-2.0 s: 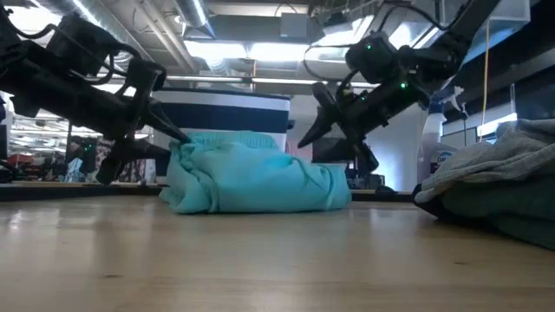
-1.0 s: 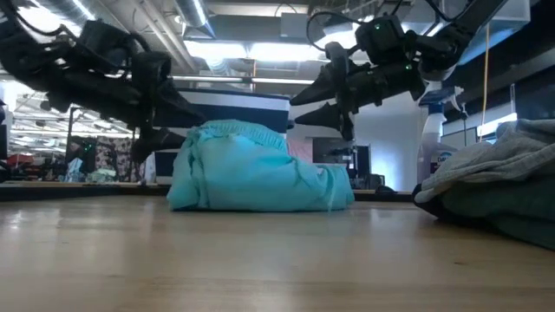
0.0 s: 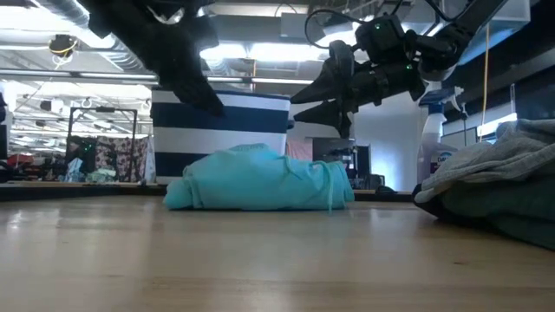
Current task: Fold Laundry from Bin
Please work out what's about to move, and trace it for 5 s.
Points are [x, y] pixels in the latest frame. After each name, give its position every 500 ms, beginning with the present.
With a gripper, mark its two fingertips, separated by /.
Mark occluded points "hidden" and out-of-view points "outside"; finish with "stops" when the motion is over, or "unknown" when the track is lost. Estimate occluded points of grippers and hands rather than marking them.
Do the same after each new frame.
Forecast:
turquoise shorts: [258, 180] [258, 180] [259, 181] [261, 180] [266, 176] [271, 172] [273, 169] [270, 166] [273, 146] [265, 92] [253, 52]
robot's left gripper: [224, 115]/[223, 108] [243, 135]/[241, 139] [242, 149]/[241, 161] [234, 178]/[230, 213] [234, 178]/[241, 201] [248, 196]/[249, 196] [250, 159]/[250, 159] [260, 150]/[261, 150] [246, 134]/[246, 134] [236, 43]/[236, 43] [223, 15]/[223, 15]
robot's right gripper: [292, 101]/[295, 117] [289, 94]/[289, 108] [288, 93]/[289, 105] [291, 98]/[292, 109] [301, 97]/[300, 111] [317, 102]/[313, 106] [326, 129]/[312, 127] [307, 182]/[301, 163] [304, 146]/[303, 145] [287, 42]/[287, 42] [273, 19]/[273, 18]

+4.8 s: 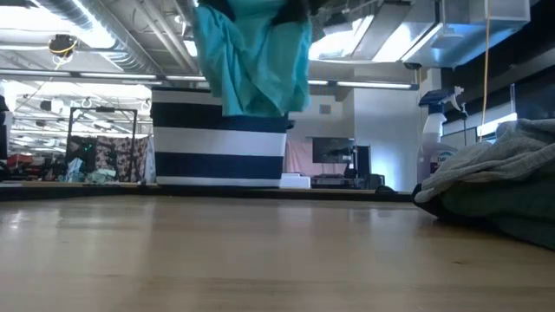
turquoise shorts: [254, 50] [251, 54] [247, 57] [244, 71] [246, 72] [248, 71] [248, 67] [246, 72] [240, 90] [236, 97] [236, 95]
robot's left gripper: [229, 21]/[229, 21] [220, 14]/[220, 15] [229, 3]/[230, 4] [224, 43]/[224, 43] [225, 50]/[226, 50] [225, 41]/[225, 41] [225, 35]/[225, 36] [224, 35]/[224, 35] [220, 71]/[220, 71] [217, 82]/[217, 82] [226, 82]/[226, 82]
robot's right gripper: [281, 23]/[281, 22] [270, 26]/[271, 26] [279, 19]/[280, 19] [268, 57]/[268, 57] [275, 59]/[275, 59] [276, 49]/[277, 49] [277, 48]/[278, 47] [273, 52]/[274, 52] [265, 82]/[265, 82] [257, 94]/[257, 93] [267, 103]/[267, 103]

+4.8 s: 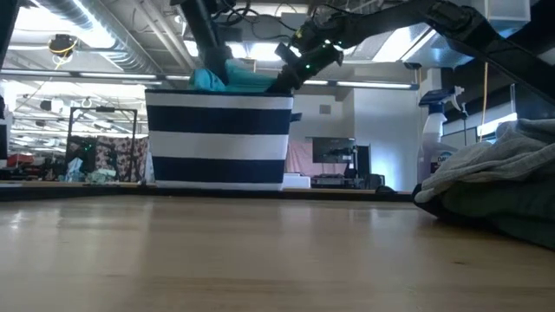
turquoise shorts: [237, 95] [236, 94] [235, 92] [240, 93] [239, 95] [239, 105] [226, 122] [223, 138] stops
robot's left gripper: [223, 81]/[223, 82] [228, 77]/[229, 77] [213, 74]/[213, 74] [213, 65]/[214, 65] [212, 61]/[212, 61] [213, 78]/[213, 78] [205, 103]/[207, 104] [194, 91]/[198, 96] [211, 62]/[214, 68] [187, 56]/[184, 53] [185, 94]/[179, 97]
robot's right gripper: [265, 96]/[265, 96] [270, 98]/[270, 98] [276, 87]/[276, 87] [270, 78]/[269, 78] [268, 70]/[268, 70] [267, 92]/[267, 92] [271, 104]/[273, 103] [277, 104]/[281, 99] [277, 80]/[280, 78] [287, 50]/[284, 53] [280, 101]/[277, 99]

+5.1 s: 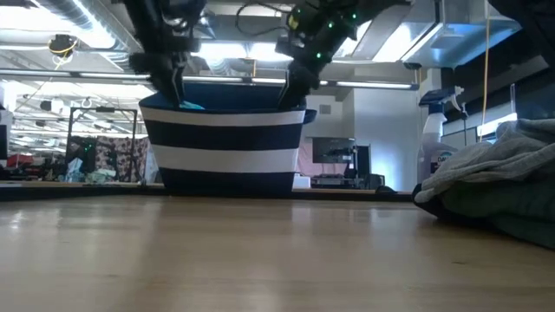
navy and white striped bin: [225, 140] [226, 139] [225, 130] [224, 119] stops
gray garment: [507, 158] [507, 158] [507, 158] [507, 158] [507, 158] [507, 158] [507, 158] [507, 158] [507, 158] [474, 149] [390, 128]
dark green folded garment: [506, 208] [506, 208] [506, 208] [506, 208] [506, 208] [506, 208] [506, 208] [506, 208] [506, 208] [481, 207] [416, 203]
robot's left gripper: [183, 99]/[178, 104] [183, 123]/[180, 128] [188, 93]/[188, 93] [177, 61]/[177, 61] [165, 49]/[159, 43] [184, 11]/[179, 4] [218, 7]/[217, 0] outside outside outside outside
robot's right gripper: [278, 106]/[277, 102] [290, 127]/[289, 124] [291, 93]/[291, 93] [307, 70]/[307, 70] [325, 66]/[319, 74] [312, 26]/[303, 38] [333, 30]/[332, 38] outside outside outside outside/[552, 238]

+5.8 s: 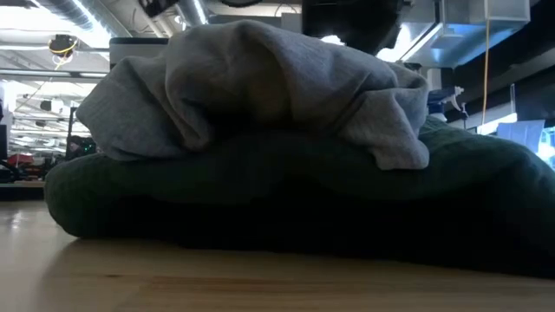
gray garment: [256, 94] [256, 94] [256, 94] [256, 94] [256, 94] [256, 94] [256, 94] [256, 94] [255, 98] [254, 113] [267, 115]
robot's left gripper: outside [192, 41]/outside [178, 83]/[171, 33] [182, 83]/[176, 34] [182, 83]/[178, 33] [184, 84]/[181, 36] [185, 83]/[181, 35] [158, 43]/[96, 12] [195, 29]/[100, 10] [199, 114]/[118, 125] [219, 156]/[180, 172]
robot's right gripper: [343, 85]/[340, 102] [404, 58]/[401, 90] [391, 90]/[395, 126] [369, 28]/[381, 75] [352, 39]/[367, 91] [352, 16]/[369, 73] [374, 68]/[400, 121] [356, 28]/[368, 84] [364, 62]/[378, 110] [388, 55]/[394, 109] [386, 53]/[388, 105]

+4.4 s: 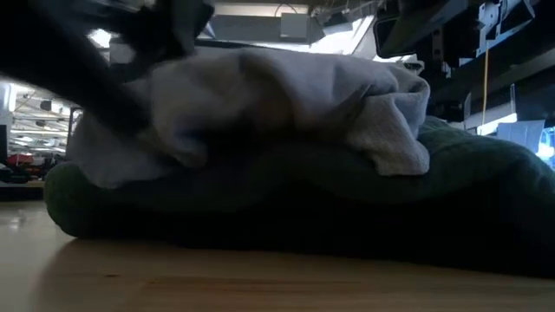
gray garment: [251, 111] [265, 122] [277, 85] [279, 74] [278, 74] [282, 75] [271, 75] [265, 65] [284, 62] [282, 52] [273, 38]
robot's left gripper: [217, 104]/[150, 111] [223, 150]/[179, 167] [224, 23]/[222, 22] outside outside [265, 2]/outside [260, 1]/outside [219, 16]/[219, 14] outside outside outside
robot's right gripper: [385, 57]/[393, 109] [386, 55]/[388, 107] outside/[360, 50] outside/[394, 17] [412, 56]/[361, 67] [398, 96]/[352, 88] [326, 122]/[312, 102] [312, 30]/[312, 30] outside outside outside

